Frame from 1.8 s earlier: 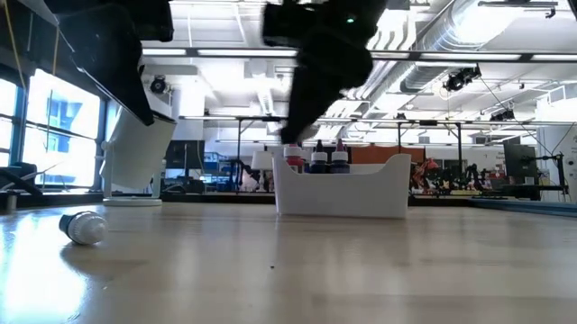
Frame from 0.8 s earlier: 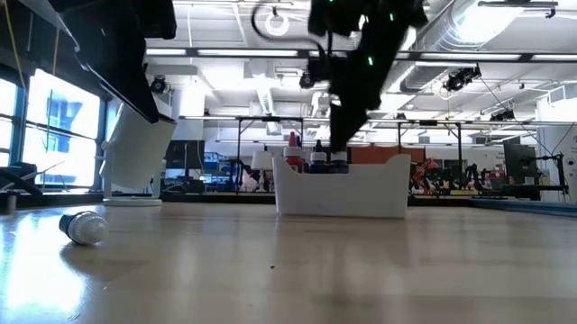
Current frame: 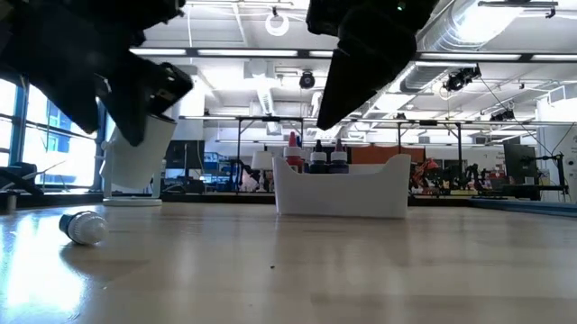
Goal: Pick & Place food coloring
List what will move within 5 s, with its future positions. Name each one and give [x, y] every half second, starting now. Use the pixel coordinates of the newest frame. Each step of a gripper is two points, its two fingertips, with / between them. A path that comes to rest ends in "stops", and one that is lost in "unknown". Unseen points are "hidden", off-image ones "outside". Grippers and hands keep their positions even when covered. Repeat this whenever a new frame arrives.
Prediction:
dark food coloring bottle with white cap: [84, 228] [84, 228] [195, 176] [307, 125] [337, 145] hidden hidden hidden hidden hidden hidden
robot's left gripper: [137, 147]/[105, 140] [106, 239]/[64, 242] [116, 236]/[104, 238] [298, 134]/[296, 137] [332, 143]/[334, 143] [312, 101]/[315, 99] [205, 21]/[206, 14] [117, 73]/[110, 61] [121, 62]/[114, 48] [121, 61]/[115, 46] [122, 58]/[116, 44]
robot's right gripper: [321, 128]/[322, 127] [318, 125]/[319, 126] [320, 123]/[321, 123] [430, 87]/[435, 84] [440, 77]/[444, 73] [430, 76]/[435, 72] [320, 25]/[319, 34] outside outside outside outside

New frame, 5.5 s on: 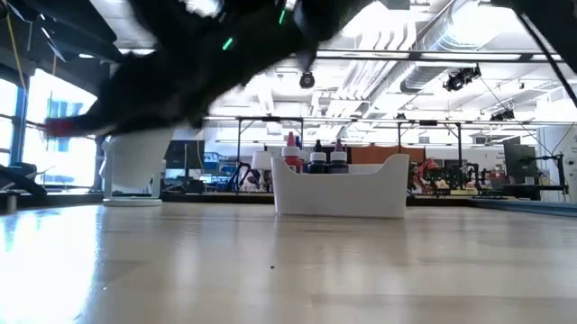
small red cap: [60, 127] [318, 114] hidden hidden hidden hidden hidden hidden hidden hidden hidden
robot's left gripper: [122, 56]/[116, 40] [125, 49]/[119, 36] [129, 50]/[124, 39] [127, 36]/[124, 26] [121, 58]/[110, 44] [121, 45]/[110, 31] [136, 72]/[124, 62] [144, 88]/[131, 78] stops
robot's right gripper: [81, 126]/[85, 128] [329, 106]/[329, 105] [363, 174]/[363, 171] [358, 99]/[358, 95] [407, 96]/[397, 98] [471, 25]/[455, 35] [475, 82]/[461, 86] [453, 92]/[446, 98] stops

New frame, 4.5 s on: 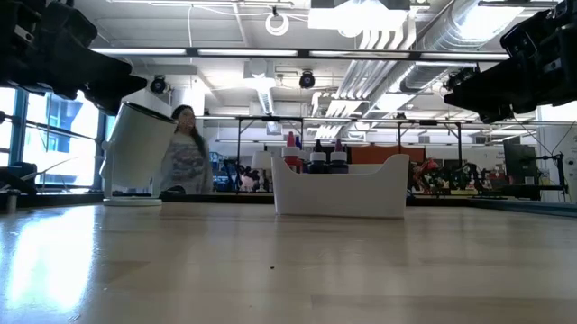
robot's left gripper: [144, 88]/[132, 78] [144, 88]/[132, 78] [144, 88]/[132, 78] [144, 88]/[132, 78] [144, 88]/[132, 78] [144, 88]/[132, 78] [144, 88]/[132, 78] [144, 88]/[132, 78] [144, 88]/[132, 78] [143, 87]/[131, 77] [135, 93]/[118, 83]

